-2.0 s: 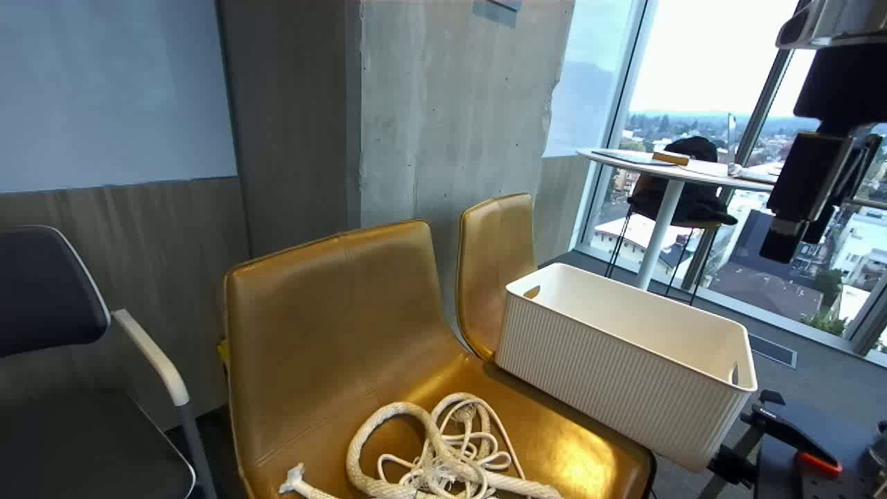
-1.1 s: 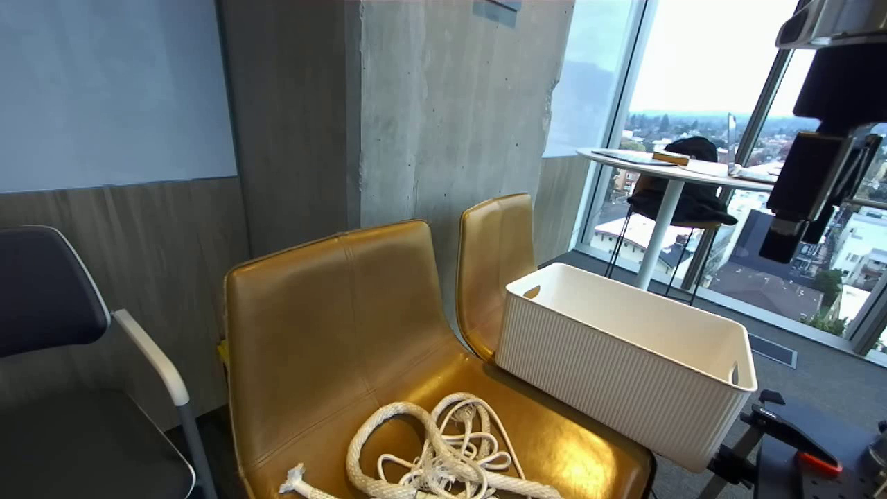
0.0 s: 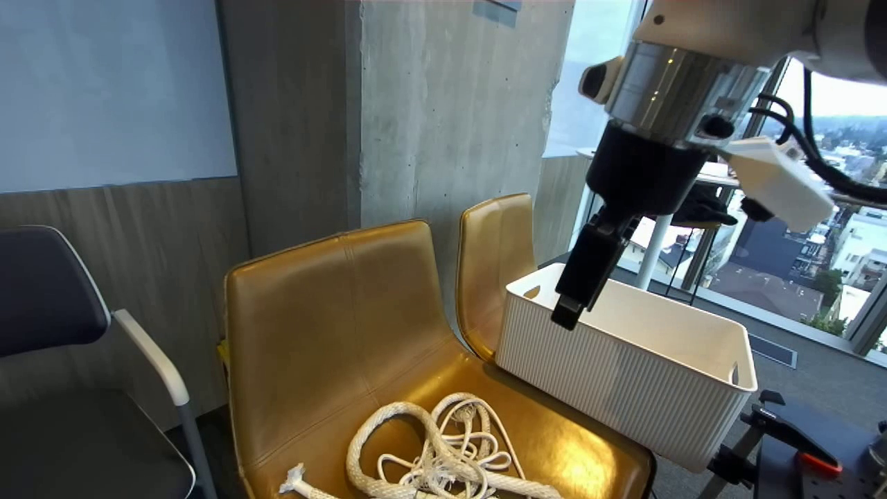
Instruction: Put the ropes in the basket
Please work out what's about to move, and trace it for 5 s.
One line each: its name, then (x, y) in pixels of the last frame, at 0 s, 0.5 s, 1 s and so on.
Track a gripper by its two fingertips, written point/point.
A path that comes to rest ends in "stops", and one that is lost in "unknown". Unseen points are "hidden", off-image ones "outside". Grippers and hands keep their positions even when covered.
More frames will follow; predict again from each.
short white rope bundle: (432, 460) (432, 460) (432, 460) (427, 463) (411, 470) (406, 470) (416, 451) (437, 371) (496, 222) (593, 136) (668, 173)
gripper: (589, 279)/(563, 320) (499, 320)/(469, 365) (474, 383)/(445, 429) (456, 461)/outside (439, 486)/outside outside (421, 462)/(421, 462) (433, 339)/(433, 339) (494, 188)/(494, 188) (610, 86)/(610, 86) (669, 134)/(669, 134)

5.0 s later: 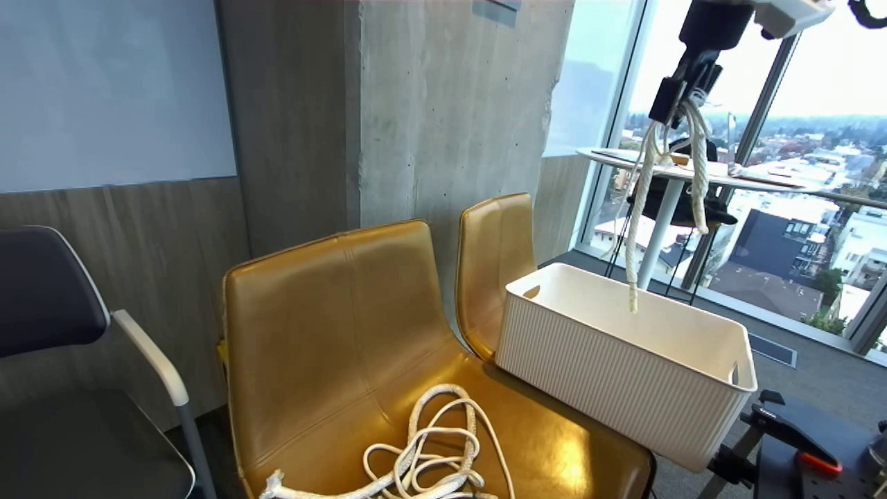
short white rope bundle: (668, 173) (655, 255) (671, 291) hidden hidden hidden hidden hidden hidden hidden hidden
long white rope bundle: (416, 460) (416, 460) (416, 460) (416, 460) (416, 460) (416, 460) (416, 460) (416, 460) (413, 461) (402, 466) (394, 469)
gripper: (669, 134)/(669, 134) (672, 228)/(672, 228) (673, 257)/(669, 260) (653, 236)/(640, 251) (584, 262)/(570, 297) (509, 325)/(495, 375) (444, 399)/(444, 461) (420, 441)/outside (410, 452)/outside (405, 435)/(432, 487) (404, 440)/(427, 483)

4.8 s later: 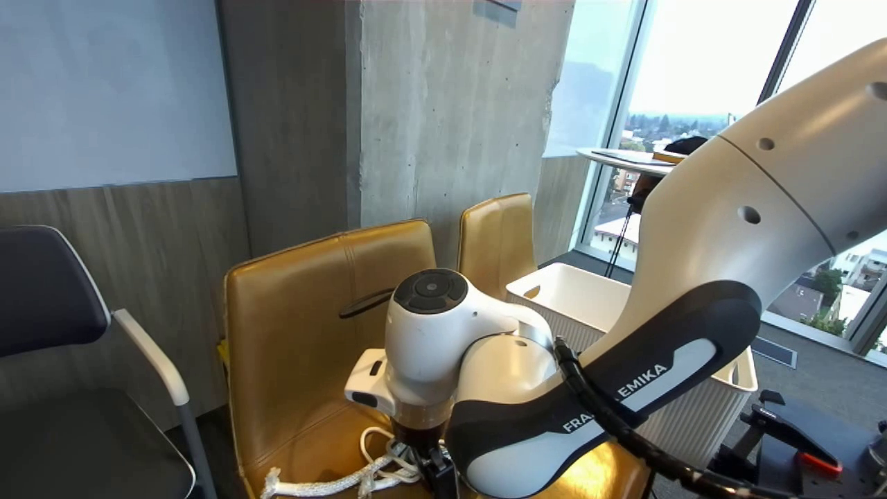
long white rope bundle: (395, 469) (393, 469) (395, 459) (416, 418) (459, 341) (522, 273) (595, 214) (667, 156) (692, 117) (697, 90) (674, 97)
gripper: (403, 435)/(430, 486) (409, 448)/(422, 475) (422, 455)/(422, 455) (439, 378)/(439, 378) (489, 265)/(489, 265) (584, 160)/(584, 160) (690, 88)/(690, 88) (716, 54)/(716, 54) (728, 1)/(728, 1) outside outside

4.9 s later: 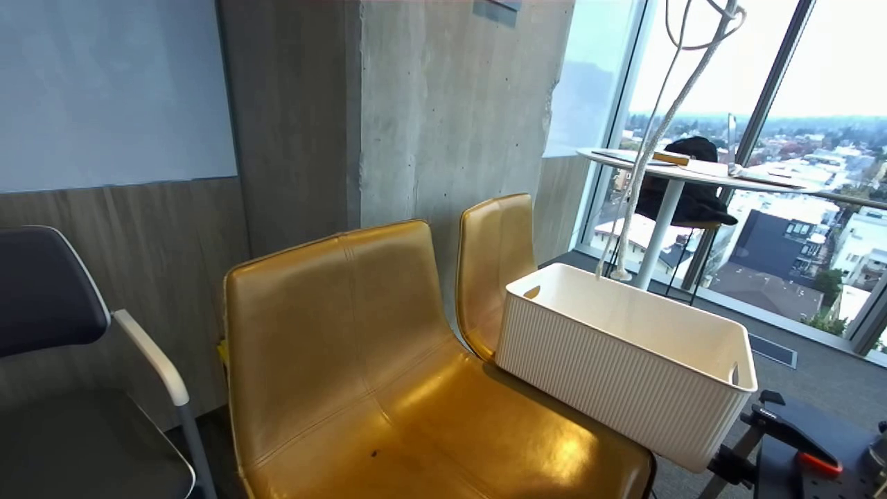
long white rope bundle: (675, 91) (666, 135) (658, 178) (653, 224) (649, 267) (651, 326) (658, 363) (658, 363) hidden hidden hidden
gripper: outside outside (677, 84)/(677, 84) (666, 152)/(666, 152) (643, 233)/(643, 233) (638, 255)/(634, 266) (622, 250)/(621, 278) (615, 302)/(622, 332) (598, 344)/(608, 376) (583, 354)/(593, 385) (585, 357)/(589, 372)

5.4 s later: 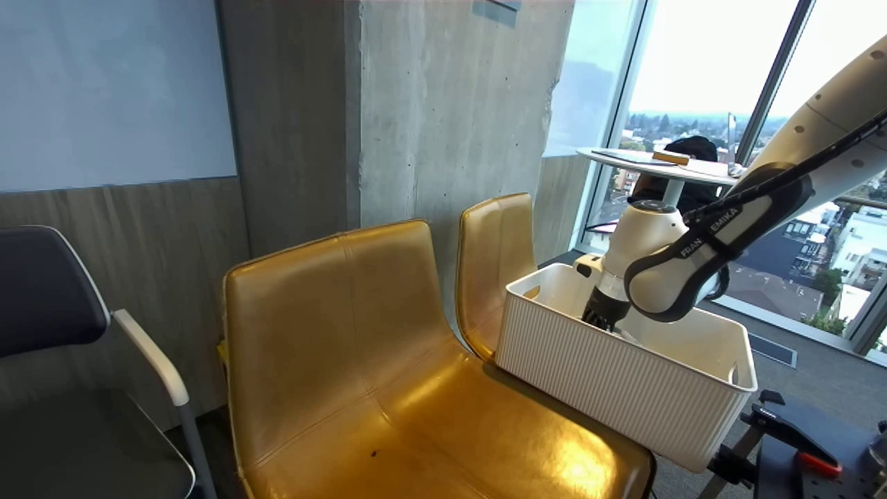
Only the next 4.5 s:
short white rope bundle: (607, 345) (601, 304) (619, 254) (598, 187) (539, 236) (494, 318) (456, 414) (438, 459) stops
long white rope bundle: (607, 348) (601, 308) (618, 263) (596, 204) (544, 256) (501, 331) (467, 424) (452, 469) stops
gripper: (588, 351)/(588, 352) (585, 303)/(585, 303) (604, 248)/(604, 248) (587, 170)/(587, 170) (522, 211)/(522, 211) (494, 294)/(492, 304) (496, 284)/(484, 327) (501, 277)/(484, 333) stops

